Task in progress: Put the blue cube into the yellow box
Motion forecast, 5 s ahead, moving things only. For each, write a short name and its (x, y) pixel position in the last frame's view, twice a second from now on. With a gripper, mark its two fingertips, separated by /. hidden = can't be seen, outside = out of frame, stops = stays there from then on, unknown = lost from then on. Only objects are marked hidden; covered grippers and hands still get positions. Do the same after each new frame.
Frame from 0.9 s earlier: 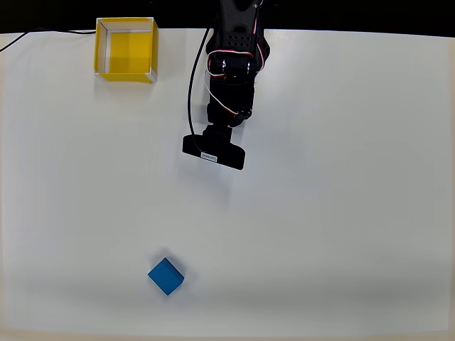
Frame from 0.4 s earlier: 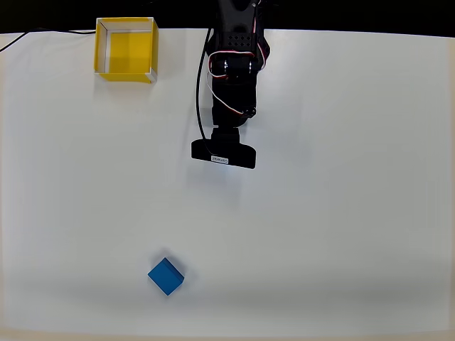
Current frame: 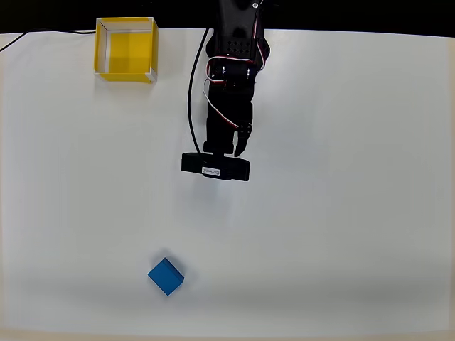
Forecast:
blue cube: (166, 276) (166, 276) (166, 276) (166, 276) (166, 276) (166, 276) (161, 276) (161, 277) (164, 275) (148, 252) (119, 215)
gripper: (224, 155)/(231, 156) (177, 207)/(214, 224) (138, 242)/(172, 263) (138, 267)/(177, 288) (146, 280)/(187, 298) (142, 277)/(180, 295) (142, 279)/(172, 292) (142, 279)/(172, 291) (146, 273)/(176, 285) (147, 267)/(180, 279) (92, 208)/(126, 233)

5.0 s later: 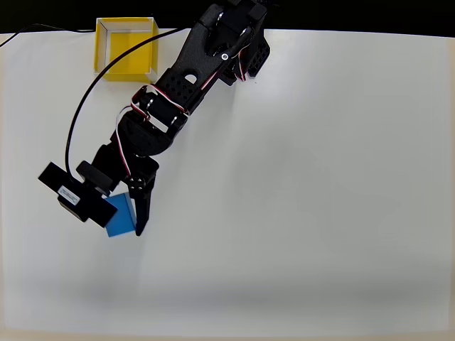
blue cube: (119, 215) (107, 138) (95, 61) (108, 45) (123, 45) (129, 47) (133, 52) stops
gripper: (92, 208)/(126, 233) (45, 66)/(53, 102) (85, 29)/(84, 64) (113, 33)/(112, 67) (125, 31)/(123, 64) (127, 28)/(124, 62) (128, 26)/(127, 65) (129, 33)/(131, 51) (132, 113)/(132, 113) (196, 155)/(196, 155) (228, 126)/(228, 126)

